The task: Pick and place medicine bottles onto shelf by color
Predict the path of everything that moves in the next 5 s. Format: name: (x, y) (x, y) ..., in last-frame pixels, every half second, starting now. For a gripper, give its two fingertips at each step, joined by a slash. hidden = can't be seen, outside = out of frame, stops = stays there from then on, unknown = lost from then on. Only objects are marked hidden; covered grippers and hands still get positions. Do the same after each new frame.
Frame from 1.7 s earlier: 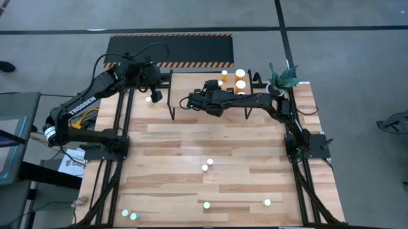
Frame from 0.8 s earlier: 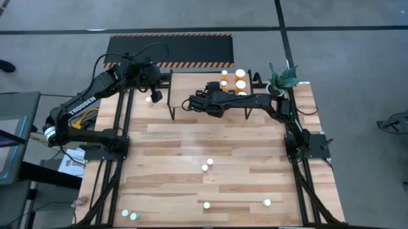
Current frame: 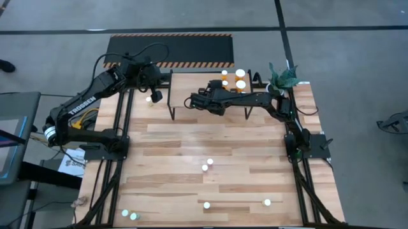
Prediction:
robot's right gripper: (221, 84)/(221, 84) (214, 85)/(214, 85) (232, 97)/(232, 97) (236, 87)/(236, 87) (234, 90)/(234, 90) (236, 89)/(236, 89) (235, 86)/(235, 86) (245, 90)/(245, 90) stops

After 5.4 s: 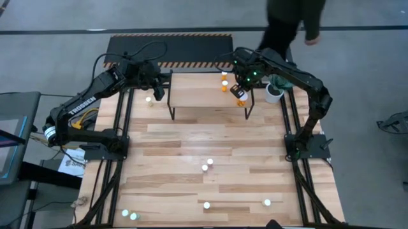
robot's left gripper: (170, 78)/(170, 78) (170, 78)/(170, 78) (170, 78)/(170, 78) (170, 78)/(170, 78) (170, 78)/(170, 78) (170, 78)/(170, 78) (170, 78)/(170, 78) (171, 80)/(171, 80) (172, 123)/(172, 123) (160, 146)/(160, 146) (154, 149)/(154, 149)
robot's right gripper: (242, 90)/(242, 90) (244, 92)/(244, 92) (242, 90)/(242, 90) (244, 87)/(244, 87) (244, 109)/(244, 109) (244, 103)/(244, 103) (242, 101)/(242, 101) (246, 110)/(246, 110) (248, 153)/(248, 153) (229, 182)/(229, 181) (207, 207)/(207, 206)

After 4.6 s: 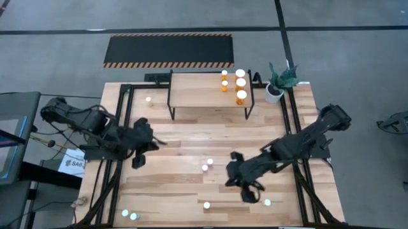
robot's right gripper: (226, 186)/(226, 185) (208, 209)/(207, 207) (206, 213)/(206, 203) (208, 209)/(206, 196) (207, 210)/(205, 197) (205, 211)/(204, 198) (205, 212)/(204, 199) (205, 210)/(204, 200) (205, 209)/(204, 201) (205, 203)/(204, 196) (192, 184)/(192, 176)

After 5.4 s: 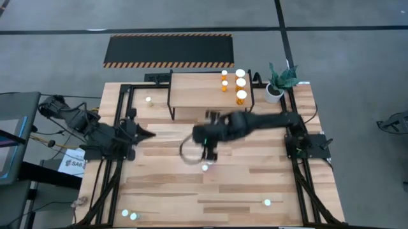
robot's left gripper: (156, 133)/(156, 133) (155, 104)/(155, 104) (159, 102)/(159, 102) (159, 102)/(159, 102) (159, 101)/(159, 101) (160, 102)/(160, 102) (160, 102)/(160, 102) (160, 102)/(160, 102) (158, 109)/(158, 109) (159, 126)/(159, 126) (159, 128)/(160, 135)
robot's right gripper: (201, 139)/(202, 133) (225, 96)/(226, 90) (218, 101)/(219, 96) (224, 95)/(225, 90) (221, 97)/(223, 92) (222, 98)/(223, 93) (222, 100)/(223, 92) (220, 96)/(223, 86) (223, 96)/(226, 83) (240, 146)/(242, 135) (248, 167)/(252, 154)

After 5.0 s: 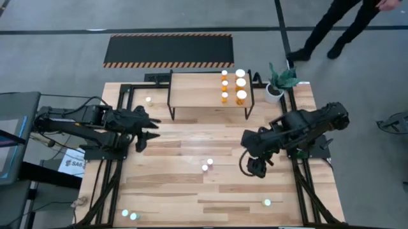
robot's left gripper: (159, 129)/(160, 136) (166, 141)/(167, 149) (205, 161)/(202, 171) (248, 182)/(246, 194) (267, 201)/(264, 212) (268, 190)/(265, 202) (273, 196)/(269, 212) (269, 198)/(264, 212) (269, 195)/(264, 209) stops
robot's right gripper: (247, 166)/(251, 153) (267, 176)/(267, 162) (276, 184)/(276, 170) (292, 191)/(286, 176) (294, 187)/(288, 173) (289, 184)/(284, 169) (286, 181)/(281, 166) (285, 180)/(281, 166) (281, 176)/(277, 162) (278, 174)/(275, 160) (280, 179)/(277, 165)

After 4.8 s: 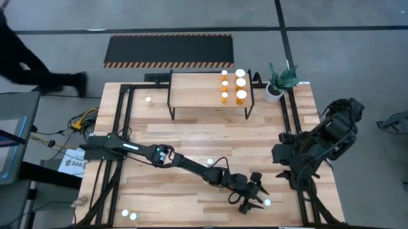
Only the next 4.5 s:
pale yellow medicine bottle: (266, 202) (266, 202) (266, 202) hidden hidden hidden hidden hidden (247, 184) (222, 118)
robot's left gripper: (269, 197)/(264, 210) (266, 187)/(261, 200) (226, 163)/(222, 176) (197, 147)/(193, 161) (195, 143)/(192, 157) (195, 143)/(192, 157) (195, 144)/(192, 157) (195, 144)/(192, 157) (193, 140)/(192, 154) (187, 107)/(190, 119)
robot's right gripper: (278, 177)/(275, 162) (294, 192)/(292, 178) (289, 204)/(290, 190) (265, 208)/(267, 195) (265, 207)/(268, 195) (265, 206)/(268, 194) (265, 206)/(267, 197) (265, 205)/(267, 199) (251, 181)/(252, 175) (224, 124)/(225, 118)

